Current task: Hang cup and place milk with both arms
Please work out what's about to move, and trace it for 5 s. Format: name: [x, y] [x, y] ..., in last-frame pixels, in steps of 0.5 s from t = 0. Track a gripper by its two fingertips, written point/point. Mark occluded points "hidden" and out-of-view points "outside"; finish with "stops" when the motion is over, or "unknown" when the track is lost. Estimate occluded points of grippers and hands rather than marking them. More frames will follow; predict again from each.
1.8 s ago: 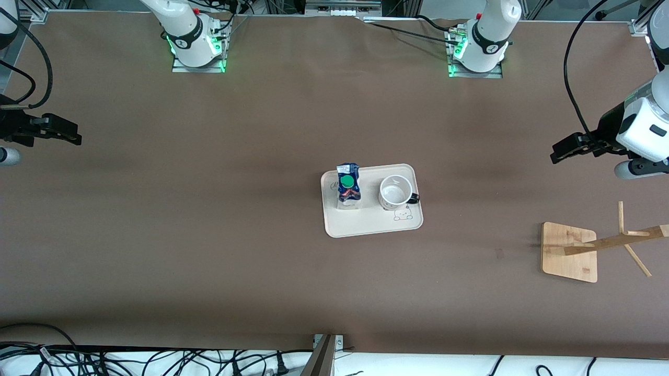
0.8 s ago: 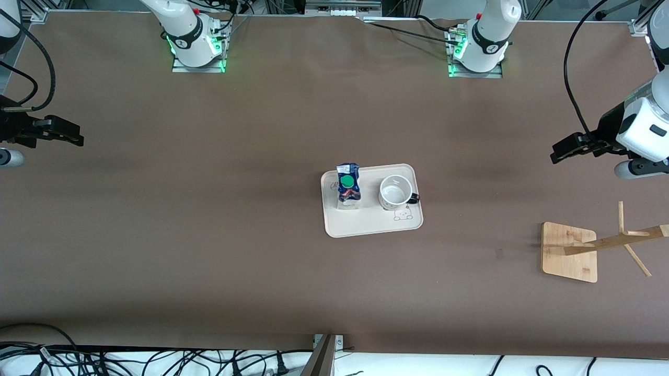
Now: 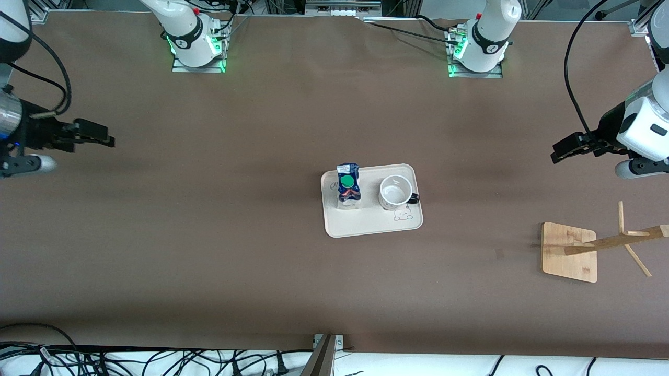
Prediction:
robot's right gripper: [77, 149]/[114, 144] [142, 172]/[177, 167] [189, 182]/[223, 176] [236, 188]/[269, 184] [267, 175]/[300, 173] [295, 177]/[327, 177] [307, 170]/[339, 170] [320, 172]/[351, 172] [330, 176]/[361, 176] [332, 180]/[362, 180] [335, 178]/[365, 178]

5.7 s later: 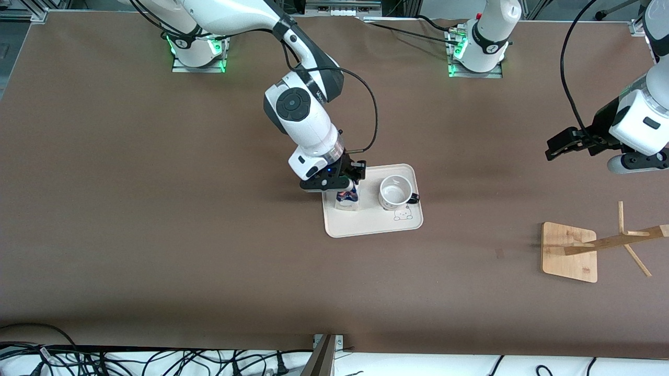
blue and white milk carton: [348, 186] [350, 188] [341, 179] [299, 187] [248, 194] [196, 196] [160, 196] [153, 189] [154, 194] [156, 210] [166, 212]
white smiley cup with black handle: [396, 192] [396, 192] [396, 192] [396, 192] [396, 192] [396, 192] hidden hidden [400, 196] [438, 197] [524, 197]
robot's left gripper: [549, 157]/[588, 153] [542, 154]/[582, 152] [527, 157]/[567, 154] [488, 178]/[524, 175] [433, 192]/[466, 187] [383, 197]/[410, 186] [371, 204]/[395, 191] [378, 206]/[388, 201] [384, 206]/[386, 205] [428, 194]/[431, 194] [520, 187]/[523, 187]
robot's right gripper: [343, 183]/[357, 183] [347, 182]/[360, 181] [340, 168]/[354, 167] [303, 172]/[320, 172] [235, 185]/[252, 185] [187, 188]/[203, 187] [140, 194]/[155, 194] [141, 187]/[153, 187] [138, 194]/[148, 195] [139, 209]/[150, 209] [151, 210]/[161, 209]

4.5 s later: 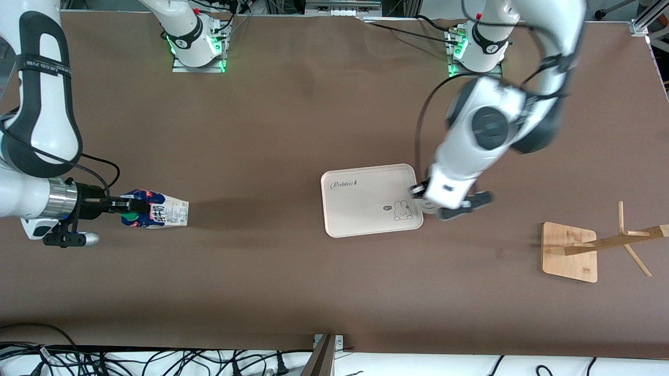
blue and white milk carton: [156, 210] [165, 212] [170, 209] stops
white smiley cup with black handle: [432, 197] [521, 196] [561, 202] [592, 211] [606, 216] [610, 220] [610, 232] [611, 236] [611, 231] [610, 237] [610, 238]
robot's left gripper: [421, 196]/[423, 195] [515, 187]/[518, 186] [557, 191]/[560, 192] [588, 198]/[591, 198] [600, 203]/[603, 204] [613, 204]/[616, 205] [600, 205]/[627, 209] [573, 183]/[618, 191] [545, 141]/[588, 147] [574, 140]/[617, 142] [566, 141]/[609, 144]
robot's right gripper: [139, 209]/[150, 209] [150, 210]/[161, 210] [156, 207]/[167, 207] [157, 202]/[175, 201] [140, 190]/[165, 187] [72, 177]/[110, 173] [37, 169]/[84, 161] [34, 169]/[79, 158] [39, 167]/[84, 159] [30, 153]/[76, 146] [33, 149]/[78, 145]

